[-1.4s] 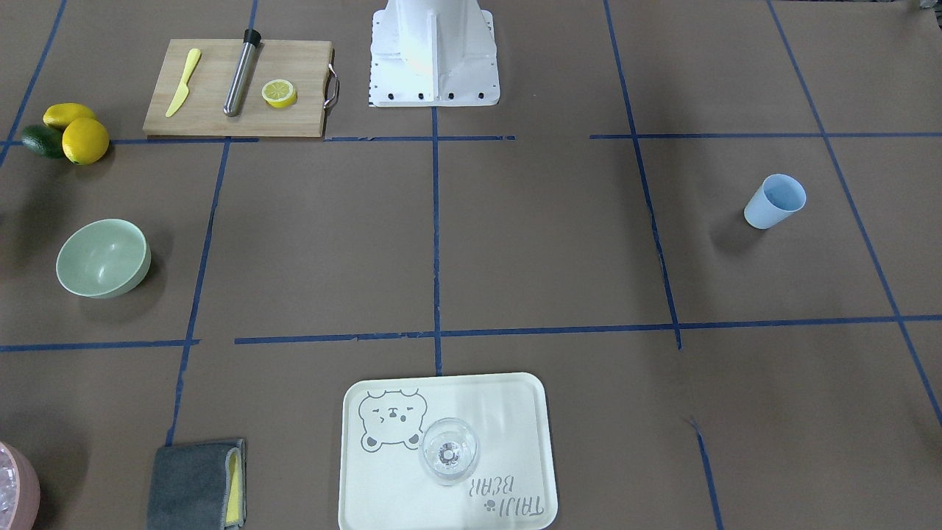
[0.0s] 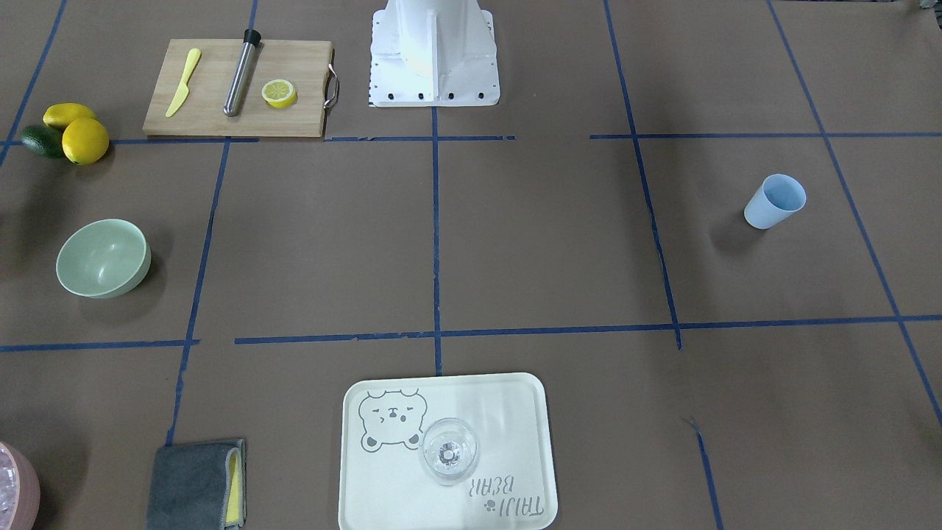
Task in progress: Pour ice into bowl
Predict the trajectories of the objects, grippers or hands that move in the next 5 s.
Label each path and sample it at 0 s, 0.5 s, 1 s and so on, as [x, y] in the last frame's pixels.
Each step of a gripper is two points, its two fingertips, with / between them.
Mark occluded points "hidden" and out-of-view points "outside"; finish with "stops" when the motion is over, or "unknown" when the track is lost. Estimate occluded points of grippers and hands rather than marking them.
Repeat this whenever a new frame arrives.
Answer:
light green bowl: [103, 259] [103, 259] [103, 259] [103, 259] [103, 259] [104, 259] [112, 258] [124, 257] [174, 246] [296, 227] [423, 207]
robot's right gripper: outside outside [45, 241]/outside [86, 257]/[30, 264] [100, 258]/[46, 263] [93, 263]/[52, 266] [82, 265]/[70, 266] [92, 261]/[88, 261] [143, 249]/[140, 249] [266, 233]/[263, 233] [404, 203]/[401, 203]

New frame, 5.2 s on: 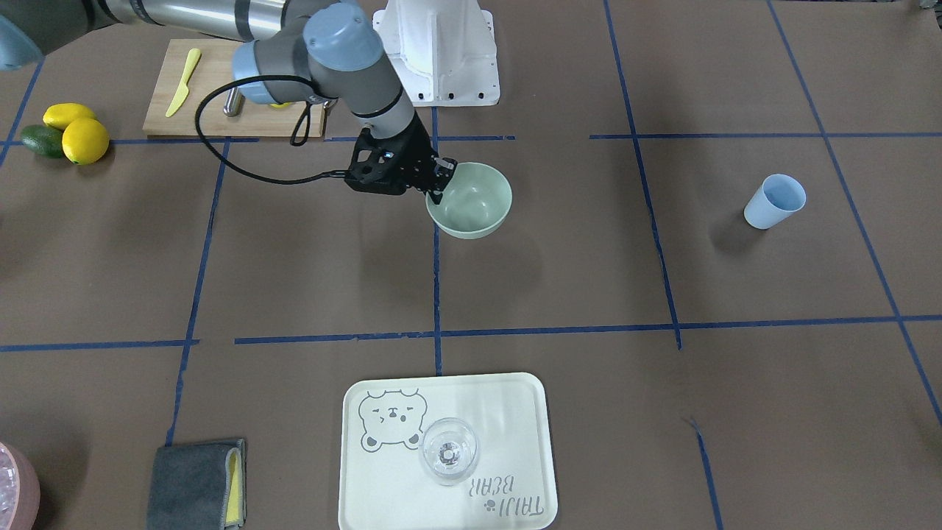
light green bowl: [469, 200] [489, 209] [503, 217] stops
robot's left gripper: outside outside outside outside outside outside/[895, 160] [921, 152]/[872, 137] [930, 152]/[878, 141] [886, 170]/[840, 164] [848, 176]/[804, 172] [817, 175]/[773, 173]
robot's right gripper: [436, 201]/[434, 201] [468, 210]/[465, 210] [471, 212]/[468, 212] [482, 211]/[459, 208] [444, 206]/[397, 198] [351, 205]/[305, 198] [319, 203]/[274, 197] [290, 197]/[249, 196] [289, 196]/[248, 195] [291, 194]/[250, 193] [293, 189]/[252, 189]

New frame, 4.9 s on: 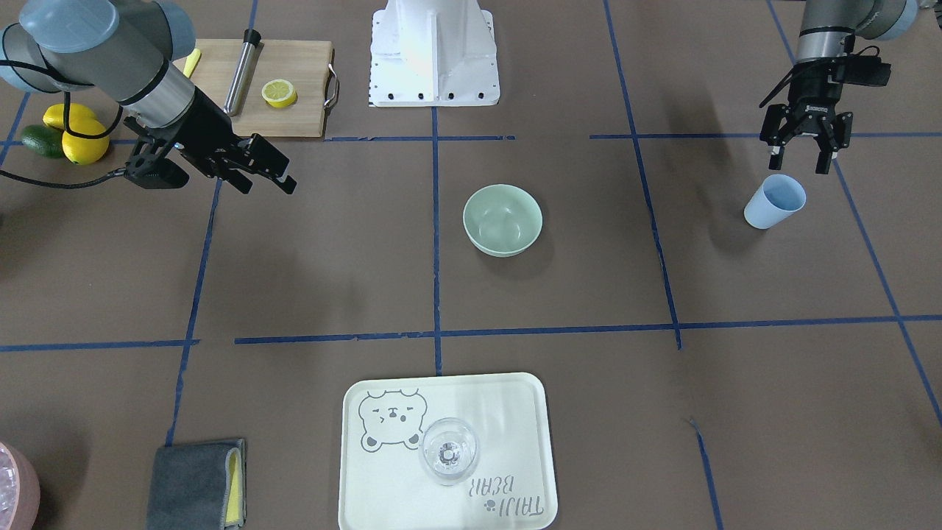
light blue cup: [774, 202] [774, 202] [774, 202] [774, 202] [774, 202] [774, 202] [776, 202] [779, 203] [786, 205] [758, 205] [723, 204]
robot's left gripper: [821, 175]/[776, 172] [802, 174]/[757, 174] [789, 178]/[742, 180] [783, 188]/[738, 189] [790, 192]/[745, 194] [786, 199]/[742, 201] [804, 204]/[759, 209] [802, 211]/[758, 217] [802, 218]/[762, 224] [802, 224]/[769, 230] [724, 227]/[687, 226]

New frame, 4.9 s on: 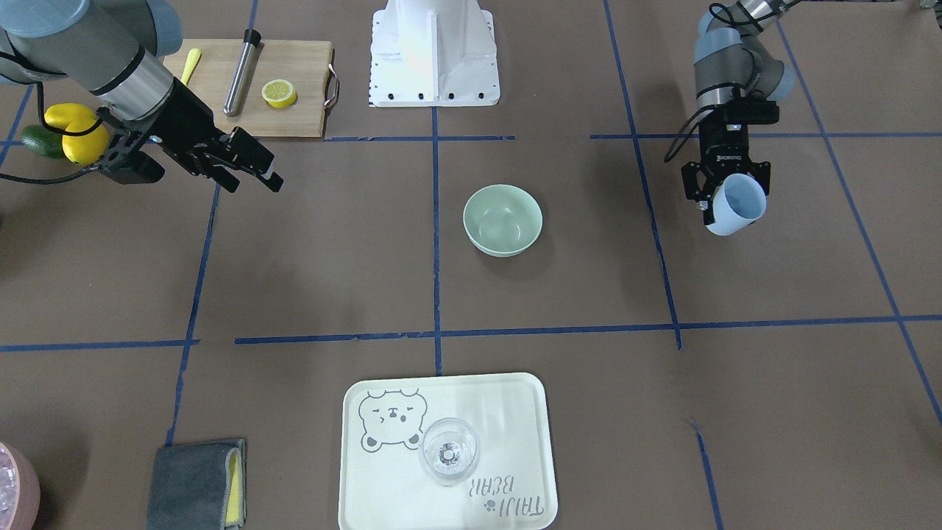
light blue cup: [734, 205] [683, 201] [631, 197] [584, 196] [553, 198] [550, 197] [546, 195] [556, 192] [585, 186] [616, 180] [662, 180]
clear ice cubes: hidden hidden hidden [598, 193] hidden hidden hidden [502, 228] stops
robot's left gripper: [746, 226]/[710, 226] [657, 227]/[617, 224] [639, 219]/[598, 221] [600, 219]/[564, 224] [569, 214]/[552, 224] [560, 209]/[563, 220] [550, 210]/[565, 219] [543, 205]/[562, 214] [565, 195]/[572, 208] [638, 196]/[611, 207] [691, 200]/[650, 203]
robot's right gripper: [279, 188]/[239, 189] [273, 191]/[233, 191] [271, 193]/[231, 192] [271, 193]/[231, 192] [267, 193]/[227, 192] [266, 193]/[226, 192] [260, 198]/[220, 195] [258, 204]/[219, 200] [256, 205]/[216, 201] stops

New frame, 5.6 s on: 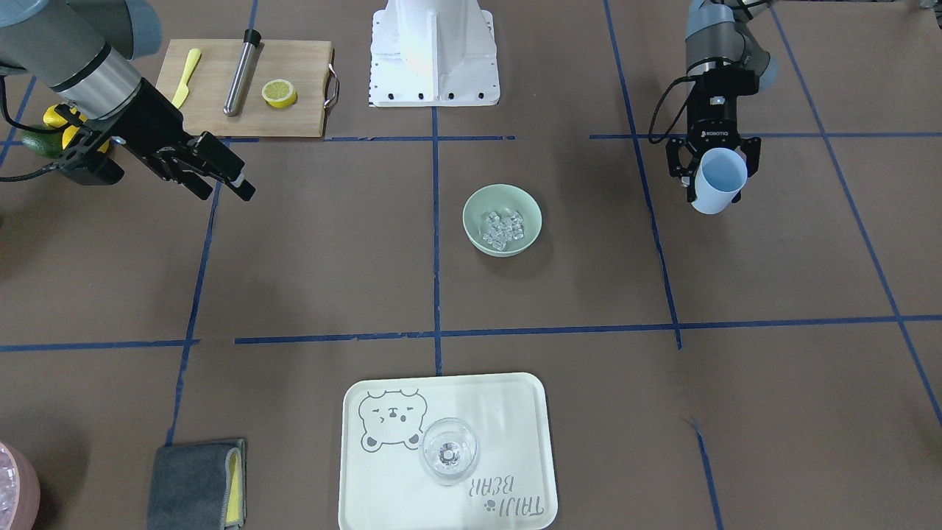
light blue cup: [718, 181] [744, 188] [769, 194] [773, 200] [777, 206] stops
robot's left gripper: [735, 203]/[695, 203] [767, 210]/[730, 210] [782, 214]/[746, 215] [793, 219]/[758, 220] [789, 225]/[755, 227] [783, 229]/[749, 231] [781, 231]/[747, 232] [780, 229]/[738, 230] [780, 220]/[733, 219] [802, 201]/[753, 198] [796, 174]/[749, 165]

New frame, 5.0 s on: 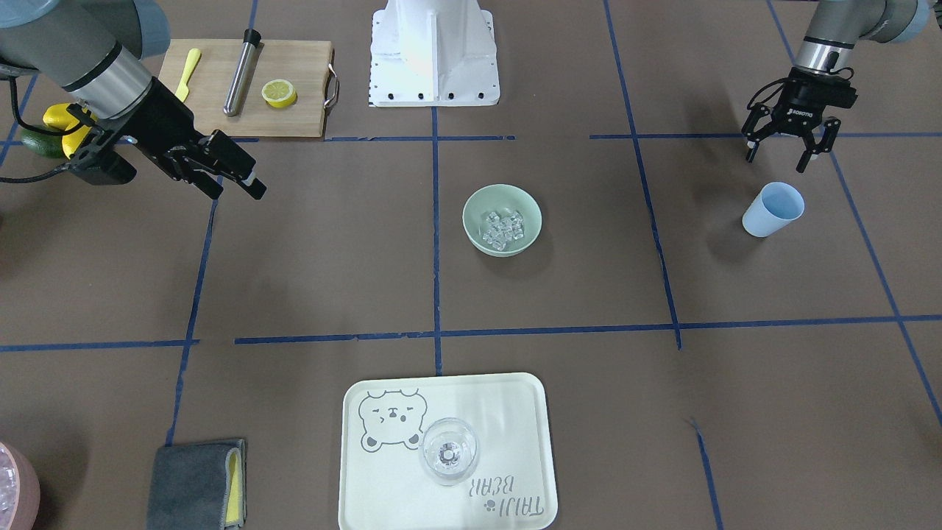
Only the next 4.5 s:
light green bowl: [502, 221] [502, 221] [502, 221] [502, 221] [502, 221] [501, 219] [499, 215] [380, 216] [256, 218] [141, 219]
clear ice cubes: [502, 228] [502, 228] [502, 228] [502, 228] [502, 228] [500, 226] [498, 222] [386, 224] [269, 225] [160, 227]
robot's left gripper: [798, 173]/[751, 164] [839, 170]/[789, 157] [906, 175]/[850, 161] outside/[884, 176] outside/[886, 176] outside/[886, 177] outside/[887, 177] outside/[901, 177] outside/[935, 196] outside/[937, 199]
robot's right gripper: [263, 196]/[223, 196] [321, 191]/[277, 192] [419, 171]/[369, 170] [483, 198]/[434, 193] [491, 224]/[446, 216] [475, 226]/[456, 222] [464, 215]/[461, 214] [367, 204]/[364, 203] [214, 220]/[211, 220] [105, 227]/[102, 228]

